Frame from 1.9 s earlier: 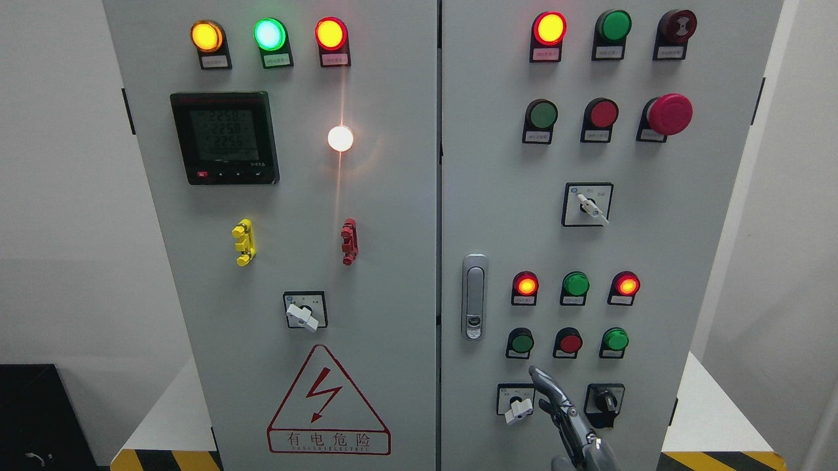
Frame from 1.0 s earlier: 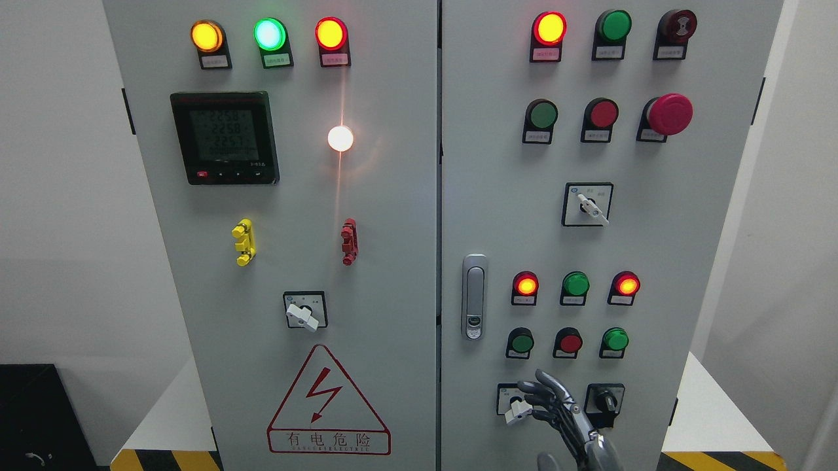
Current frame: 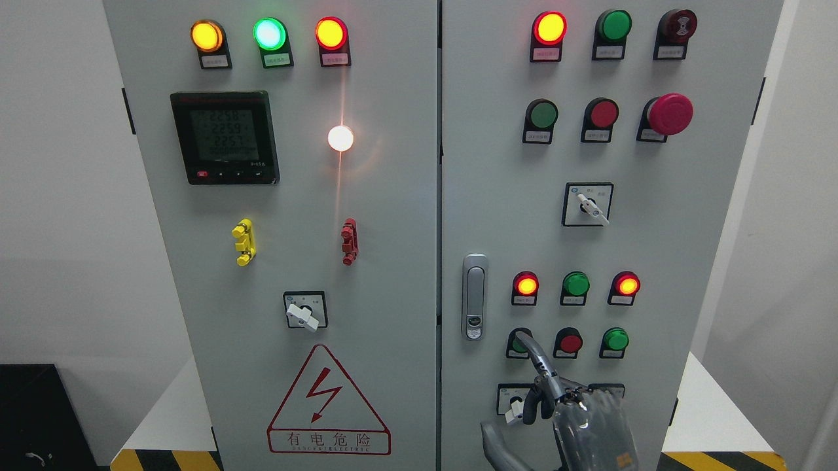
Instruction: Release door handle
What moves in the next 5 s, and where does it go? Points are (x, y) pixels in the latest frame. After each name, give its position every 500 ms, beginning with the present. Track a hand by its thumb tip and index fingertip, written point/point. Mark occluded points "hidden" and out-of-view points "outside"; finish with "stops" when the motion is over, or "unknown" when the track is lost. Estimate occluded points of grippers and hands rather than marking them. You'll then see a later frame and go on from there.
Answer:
robot hand: (486, 423)/(519, 334) (471, 403)/(499, 322) (455, 399)/(481, 321) (445, 398)/(473, 323) stops

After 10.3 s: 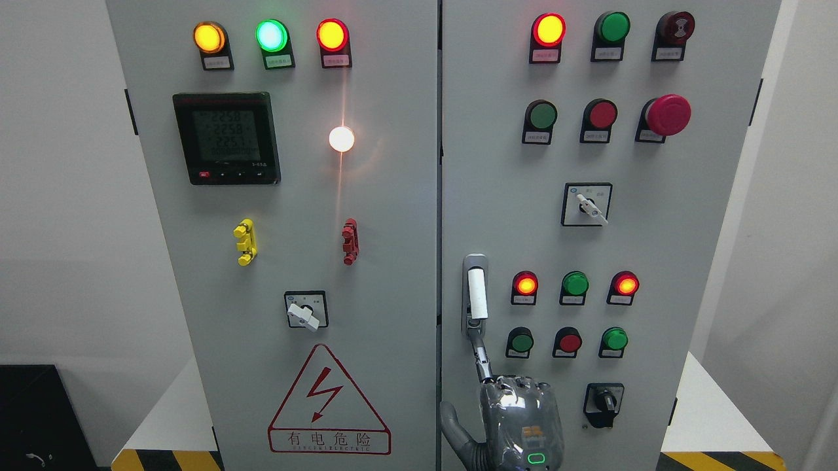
robot hand: (444, 403)/(474, 326) (444, 403)/(474, 326) (444, 399)/(475, 326) (444, 394)/(477, 327) (445, 391)/(478, 329) (446, 396)/(475, 347) (446, 407)/(471, 376) (447, 431)/(476, 398) (447, 440)/(489, 421) (443, 430)/(497, 431) (444, 407)/(501, 418)

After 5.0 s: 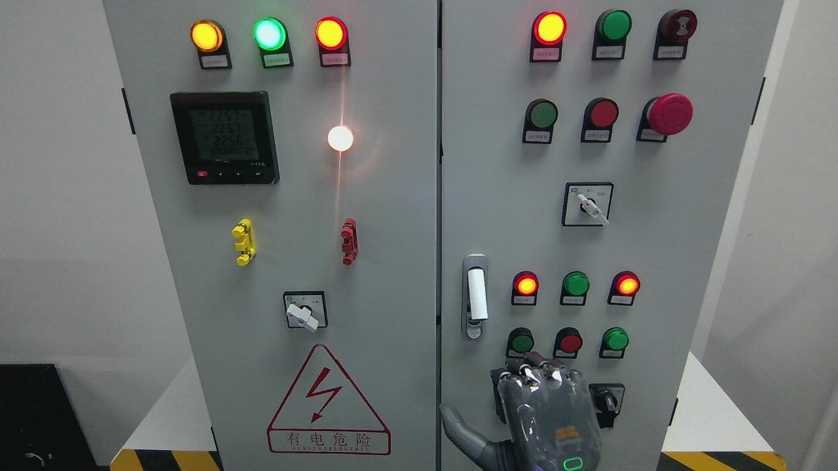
robot hand: (444, 407)/(501, 417) (449, 378)/(504, 391) (455, 354)/(511, 370) (455, 343)/(510, 362) (452, 339)/(506, 358) (450, 332)/(503, 351) (450, 326)/(502, 345) (453, 321)/(503, 341) (455, 317)/(504, 339) (458, 314)/(505, 338) (461, 311)/(507, 336)

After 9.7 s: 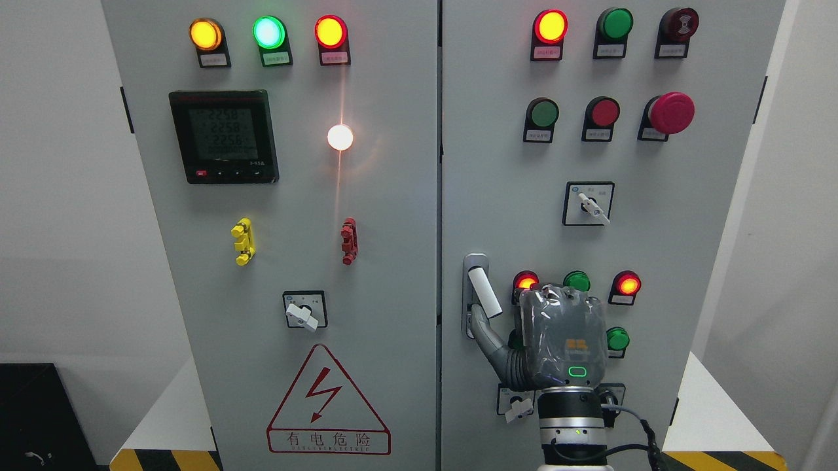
robot hand: (475, 306)/(519, 335) (477, 306)/(520, 335) (481, 306)/(524, 335) (483, 306)/(526, 335) (484, 305)/(528, 334) (487, 304)/(529, 334) (489, 302)/(531, 333) (491, 299)/(533, 332) stops

